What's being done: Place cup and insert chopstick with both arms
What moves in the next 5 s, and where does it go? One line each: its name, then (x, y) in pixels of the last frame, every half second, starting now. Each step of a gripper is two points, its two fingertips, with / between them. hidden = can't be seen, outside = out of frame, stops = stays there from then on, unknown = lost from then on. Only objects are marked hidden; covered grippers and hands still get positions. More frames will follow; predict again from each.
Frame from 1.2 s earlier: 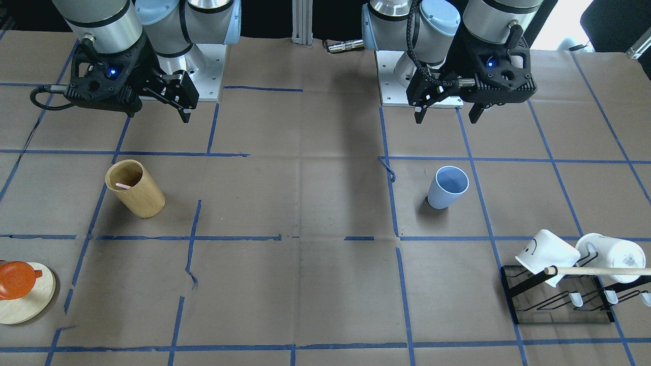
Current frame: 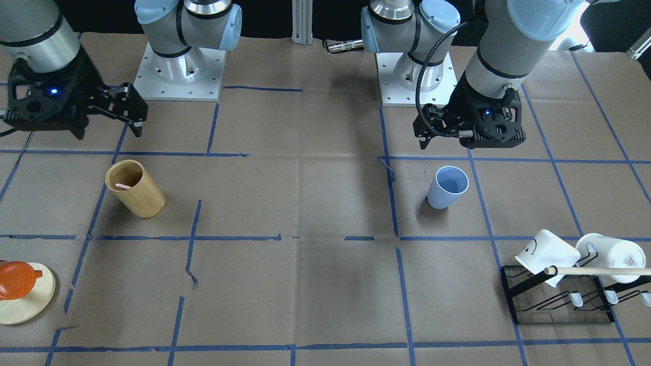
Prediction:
light blue cup: (447, 187) (447, 187) (447, 187) (447, 187) (440, 190) (396, 208) (352, 226) (323, 225) (306, 219) (303, 219) (301, 219)
pink chopstick: (129, 189) (129, 189) (129, 189) (129, 189) (127, 187) (115, 173) (102, 158) (98, 141) (106, 132) (132, 145) (158, 158)
robot's left gripper: (467, 144)/(423, 144) (455, 167)/(417, 165) (453, 177)/(418, 173) (442, 180)/(420, 178) (432, 180)/(430, 180) (419, 188)/(417, 188) (347, 217)/(345, 217) (293, 212)/(292, 212) (290, 210)/(287, 210) (304, 206)/(280, 209) (375, 177)/(329, 181)
robot's right gripper: (139, 133)/(86, 135) (113, 163)/(60, 169) (139, 176)/(92, 188) (140, 180)/(101, 190) (128, 185)/(113, 188) (113, 187)/(110, 188) (90, 165)/(86, 166) (75, 133)/(72, 133) (85, 130)/(81, 129) (91, 137)/(88, 137) (136, 161)/(132, 161)

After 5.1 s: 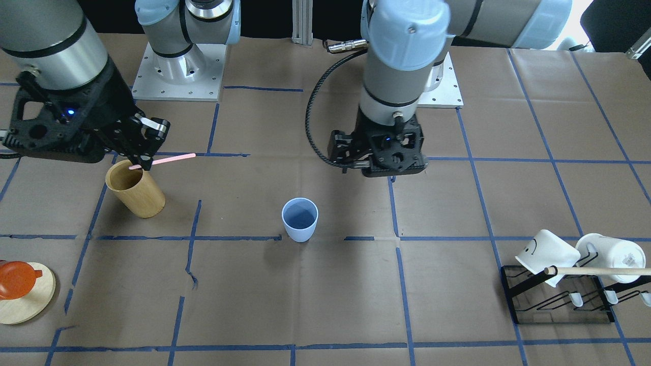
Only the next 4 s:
pink chopstick: (163, 161) hidden hidden hidden hidden hidden (288, 225) stops
robot's left gripper: (391, 166)/(345, 170) (457, 114)/(408, 112) (473, 124)/(425, 123) stops
robot's right gripper: (149, 166)/(145, 166) (235, 204)/(231, 204) (290, 229)/(287, 229) (290, 238)/(287, 237) (291, 246)/(287, 245) (292, 225)/(253, 220) (235, 174)/(179, 170) (180, 138)/(126, 134) (182, 132)/(131, 126)

